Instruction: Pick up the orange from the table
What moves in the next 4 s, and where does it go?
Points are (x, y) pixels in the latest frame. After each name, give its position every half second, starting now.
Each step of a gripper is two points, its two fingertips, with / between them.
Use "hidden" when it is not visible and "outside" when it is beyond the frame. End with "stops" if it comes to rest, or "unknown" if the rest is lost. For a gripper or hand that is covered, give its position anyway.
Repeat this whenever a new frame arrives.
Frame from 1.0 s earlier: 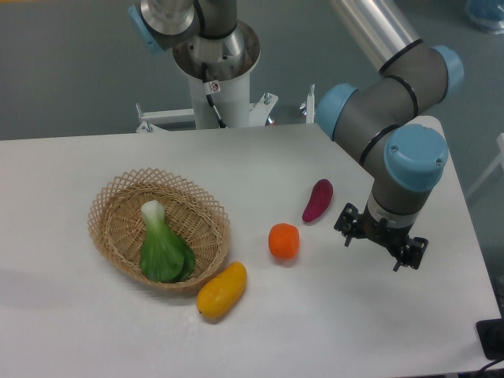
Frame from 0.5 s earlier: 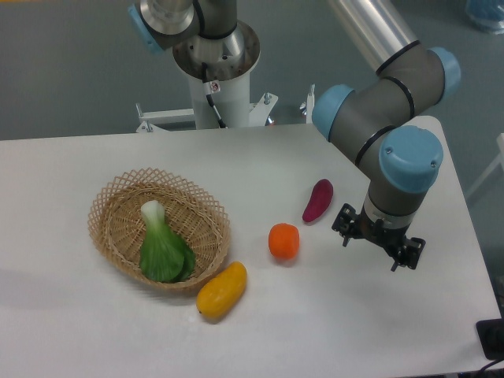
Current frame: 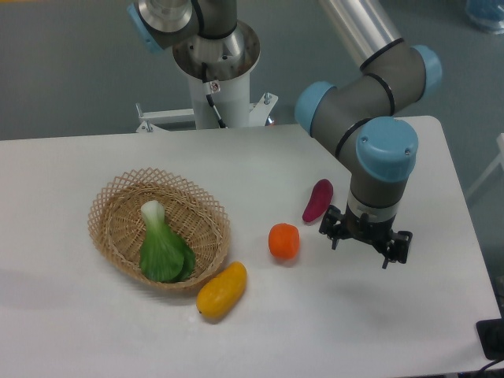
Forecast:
orange: (284, 241) (284, 241) (284, 241) (284, 241) (284, 241) (283, 243) (297, 249) (317, 253) (331, 255)
gripper: (384, 263)/(337, 246) (346, 261)/(299, 249) (322, 242)/(279, 230) (301, 239)/(262, 225) (302, 243)/(263, 230) (294, 244)/(268, 235) (305, 252)/(283, 245) (330, 252)/(306, 246) (342, 256)/(318, 248)

